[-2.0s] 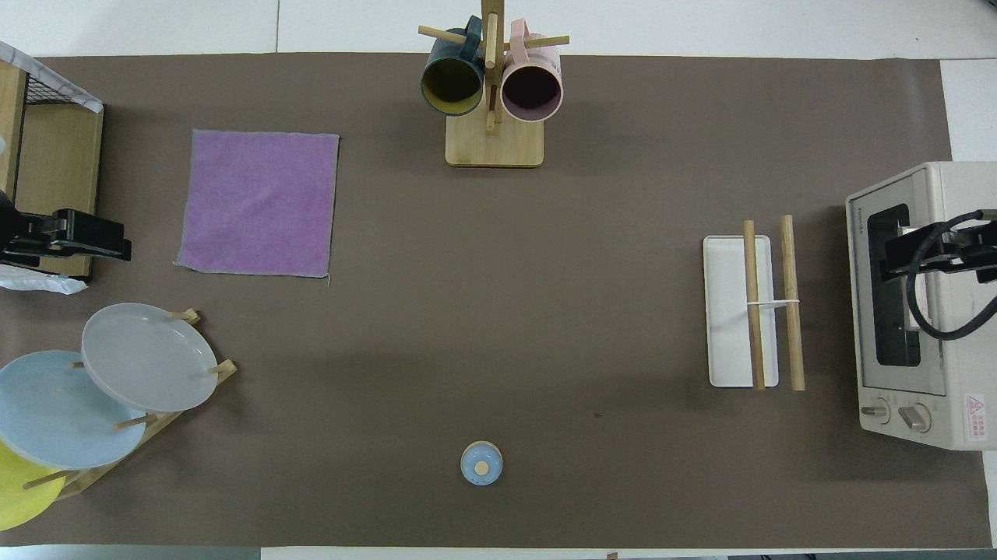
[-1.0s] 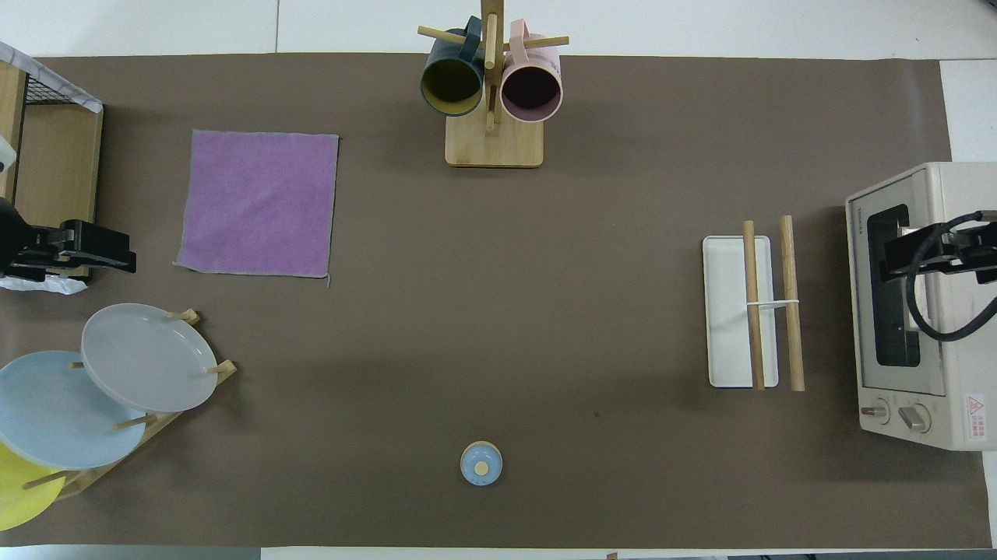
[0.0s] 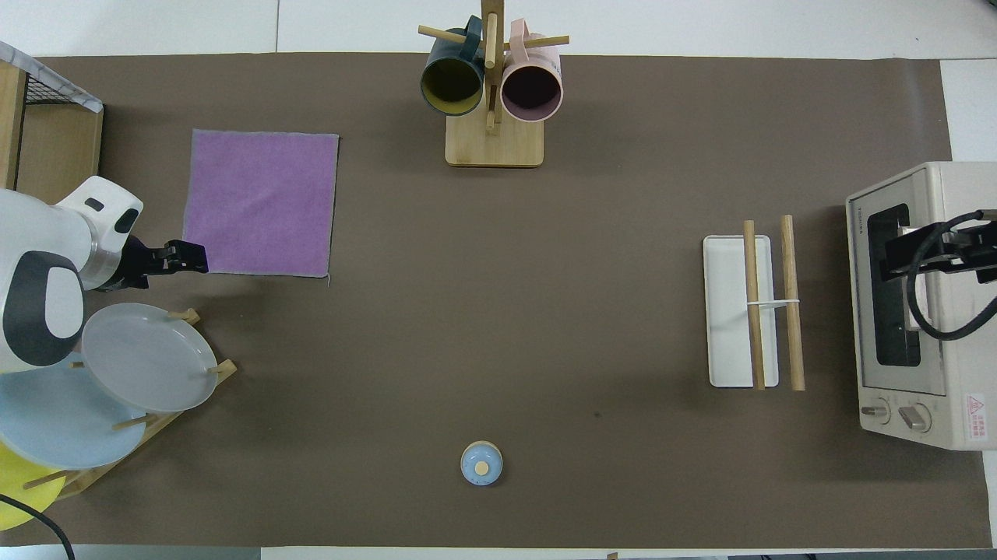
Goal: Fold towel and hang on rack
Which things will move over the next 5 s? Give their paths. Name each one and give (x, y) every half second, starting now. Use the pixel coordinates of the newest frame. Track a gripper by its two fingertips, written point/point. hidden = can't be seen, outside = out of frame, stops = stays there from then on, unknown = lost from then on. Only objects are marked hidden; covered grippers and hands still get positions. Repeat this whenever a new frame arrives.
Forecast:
purple and grey towel: (260, 204) (260, 204) (260, 204) (260, 204) (260, 204) (261, 204) (270, 205) (296, 210) (316, 216) stops
robot's left gripper: (203, 262)/(149, 279) (206, 250)/(161, 273) (204, 251)/(176, 266) (200, 249)/(180, 259) (195, 250)/(185, 255) (193, 251)/(192, 251) (210, 228)/(209, 228) (305, 252)/(304, 252) (341, 268)/(340, 267) (355, 267)/(341, 262) (325, 239)/(268, 232)

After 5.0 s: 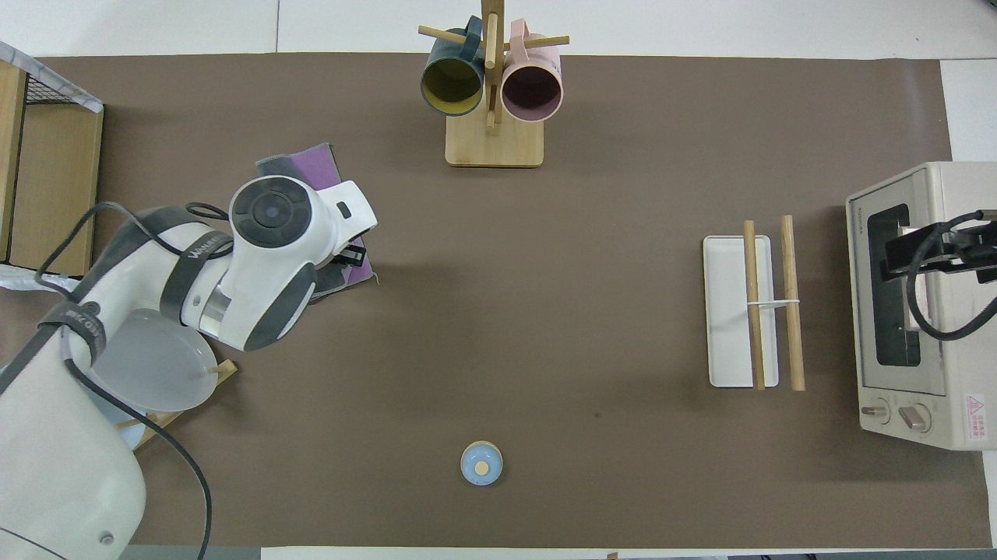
purple and grey towel: (316, 221) (316, 221) (316, 221) (316, 221) (315, 222) (312, 222) (329, 225) (345, 228) (366, 231) (447, 241) (479, 236)
robot's left gripper: (327, 239)/(270, 232) (309, 239)/(259, 243) (318, 248)/(273, 257) (314, 251)/(284, 257) (306, 255)/(288, 259) (297, 257)/(295, 257) (288, 230)/(286, 231) (312, 212)/(310, 214) (354, 206)/(354, 208) (434, 206)/(435, 209) (481, 208)/(482, 211)
robot's right gripper: (979, 272)/(888, 270) (979, 272)/(888, 270) (979, 272)/(888, 270) (979, 272)/(888, 270) (979, 272)/(888, 270) (979, 272)/(888, 270) (979, 272)/(888, 270) (979, 272)/(888, 270) (938, 277)/(854, 280) (701, 288)/(646, 238) (587, 254)/(581, 160)

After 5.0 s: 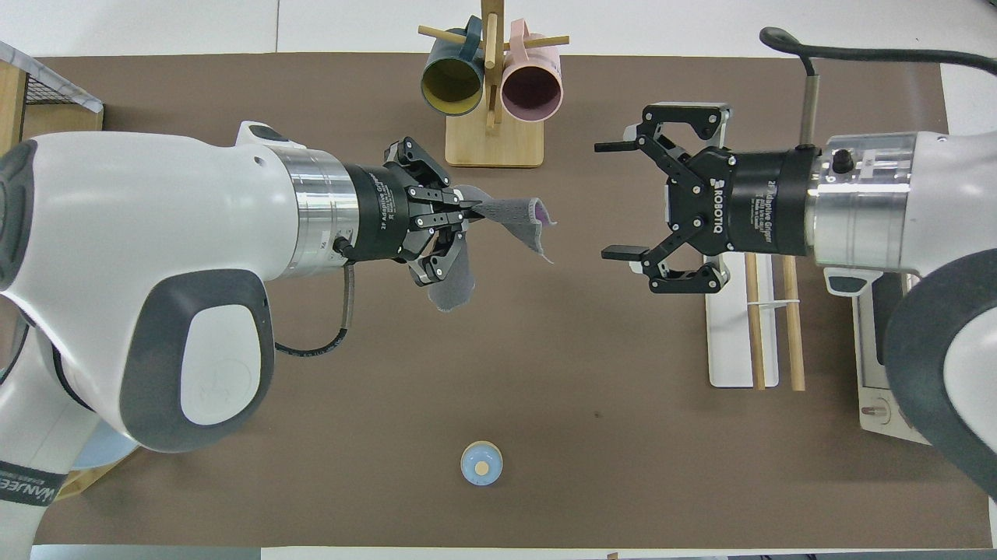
purple and grey towel: (478, 236) (502, 238) (504, 237) (505, 234) (503, 238) (529, 247) (645, 321) (745, 300) (776, 300) (796, 300) (765, 307)
robot's left gripper: (480, 207)/(481, 211) (498, 209)/(499, 212) (499, 211)/(500, 214) (499, 211)/(500, 214) (502, 215)/(505, 225) (459, 180)/(478, 255) (325, 149)/(326, 231) (221, 156)/(196, 225) (192, 193)/(130, 236) (169, 233)/(88, 246) (138, 251)/(47, 259)
robot's right gripper: (590, 252)/(584, 159) (550, 249)/(549, 164) (523, 239)/(522, 172) (516, 207)/(516, 205) (514, 211)/(514, 209) (543, 278)/(542, 277) (650, 306)/(649, 305) (779, 296)/(778, 296) (841, 292)/(840, 292) (855, 292)/(852, 293) (880, 287)/(833, 296)

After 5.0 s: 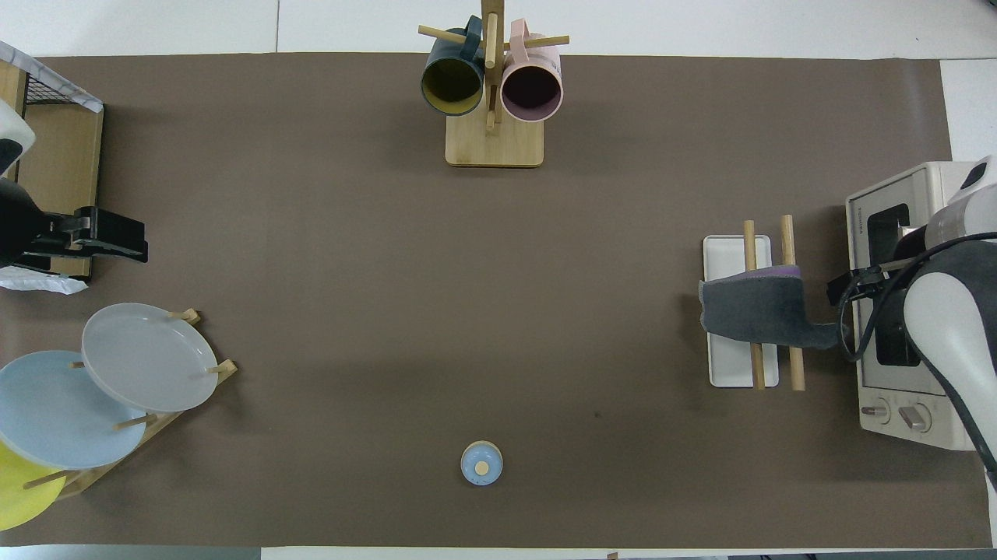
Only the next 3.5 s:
robot's left gripper: (138, 255)/(47, 262) (152, 245)/(66, 253) (146, 239)/(60, 246) (146, 239)/(63, 247) (138, 239)/(55, 248) stops
robot's right gripper: (883, 286)/(831, 297) (907, 284)/(840, 295) (978, 268)/(898, 283) (967, 266)/(883, 280) (973, 269)/(885, 275) (974, 256)/(886, 262) stops

